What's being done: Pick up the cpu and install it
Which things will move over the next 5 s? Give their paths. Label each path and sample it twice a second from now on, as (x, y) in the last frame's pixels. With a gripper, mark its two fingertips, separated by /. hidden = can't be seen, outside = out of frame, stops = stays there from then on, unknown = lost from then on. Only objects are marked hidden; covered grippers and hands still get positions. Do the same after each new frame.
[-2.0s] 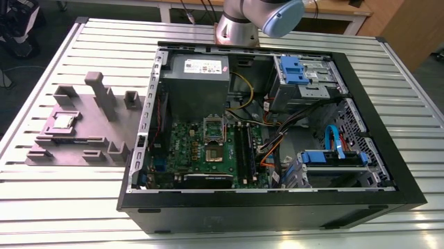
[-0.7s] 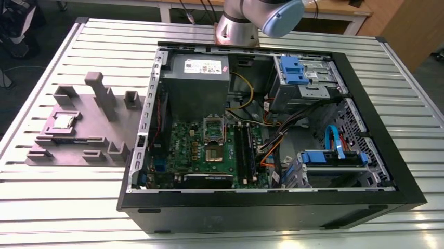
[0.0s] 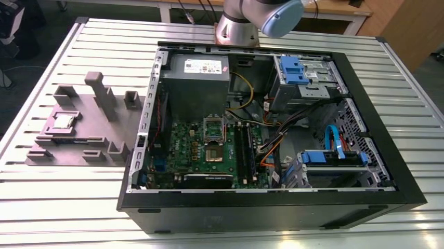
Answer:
gripper: (14, 57)/(14, 57) (8, 57)/(8, 57) (8, 57)/(7, 57) (8, 57)/(7, 57) (9, 57)/(6, 57) (15, 58)/outside stops

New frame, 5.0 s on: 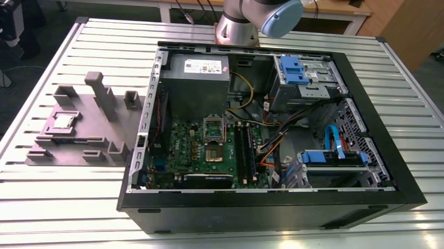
gripper: (18, 59)/outside (22, 63)/(2, 63) (22, 64)/(3, 63) (28, 70)/(8, 70) (28, 71)/(9, 70) (28, 71)/(9, 71) (29, 72)/(10, 71) (29, 73)/(10, 73) stops

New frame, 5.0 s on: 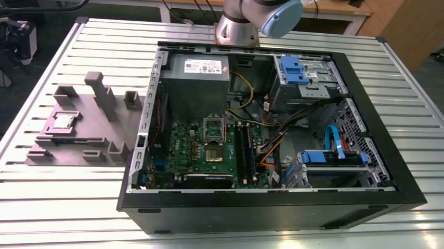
gripper: (31, 75)/(12, 75) (32, 77)/(13, 77) (34, 79)/(15, 79) (35, 81)/(17, 81) (36, 82)/(18, 82) (36, 82)/(18, 82) (36, 82)/(18, 82) (39, 82)/(14, 82) (44, 84)/(12, 84) (46, 87)/(15, 88) (49, 90)/(18, 91)

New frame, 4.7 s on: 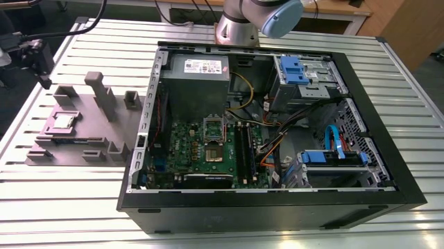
gripper: (48, 89)/(16, 89) (49, 91)/(18, 91) (50, 91)/(18, 91) (49, 91)/(19, 91) (48, 92)/(21, 92) (48, 92)/(22, 92) (48, 92)/(22, 92) (48, 92)/(22, 93) (49, 94)/(23, 94) (53, 97)/(27, 97) (55, 101)/(30, 101)

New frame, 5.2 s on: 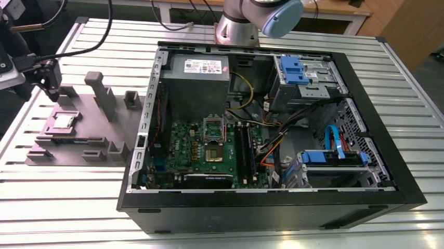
gripper: (56, 102)/(31, 102) (59, 105)/(34, 104) (60, 106)/(36, 106) (61, 107)/(36, 106) (61, 107)/(36, 106) (62, 108)/(37, 108) (64, 111)/(40, 111) (67, 114)/(44, 114) stops

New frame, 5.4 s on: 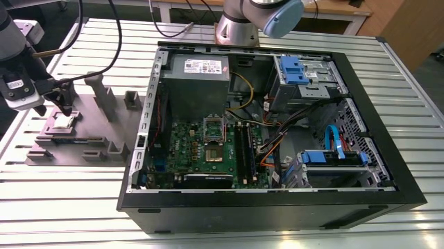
gripper: (69, 116)/(46, 116) (70, 117)/(47, 117) (72, 120)/(49, 119) (73, 121)/(50, 121) (74, 122)/(51, 122) (74, 123)/(52, 122) (75, 124)/(53, 123) stops

